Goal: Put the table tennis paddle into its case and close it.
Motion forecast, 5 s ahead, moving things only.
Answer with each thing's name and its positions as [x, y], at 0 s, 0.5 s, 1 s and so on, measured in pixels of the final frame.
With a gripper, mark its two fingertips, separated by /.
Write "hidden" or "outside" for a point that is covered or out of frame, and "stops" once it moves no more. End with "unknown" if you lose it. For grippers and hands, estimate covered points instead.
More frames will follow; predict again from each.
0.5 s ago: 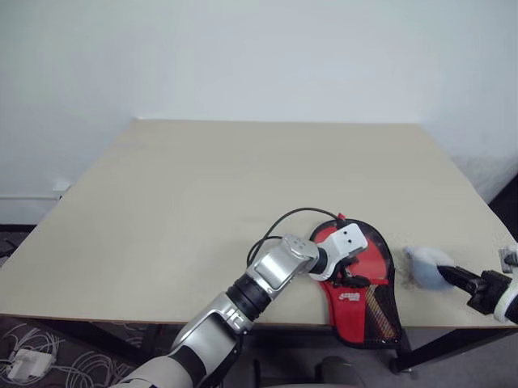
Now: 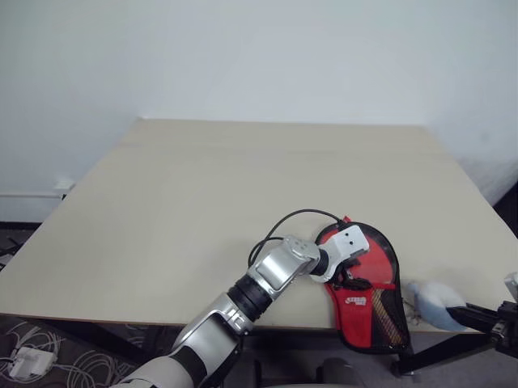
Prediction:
blue and white plush keychain: [439, 306] [438, 304] [436, 302] [435, 300] [443, 303] [457, 316] [448, 315] [433, 310] [444, 306] [444, 324] [445, 342]
left gripper: [372, 285]/[361, 263] [370, 283]/[359, 261] [368, 281]/[357, 260] [367, 279]/[355, 259] [369, 280]/[357, 259] [370, 280]/[358, 260] [370, 279]/[357, 259] [368, 277]/[356, 257] [366, 273]/[353, 255] [331, 245]/[318, 230] [303, 226]/[291, 212]
right gripper: [445, 309]/[452, 305] [439, 297]/[450, 288] [432, 286]/[448, 272] [420, 283]/[437, 265] [425, 295]/[435, 279] [447, 308]/[454, 296] [437, 299]/[442, 286] [418, 283]/[423, 269] [401, 261]/[408, 247] [396, 215]/[408, 208] [392, 192]/[406, 189]

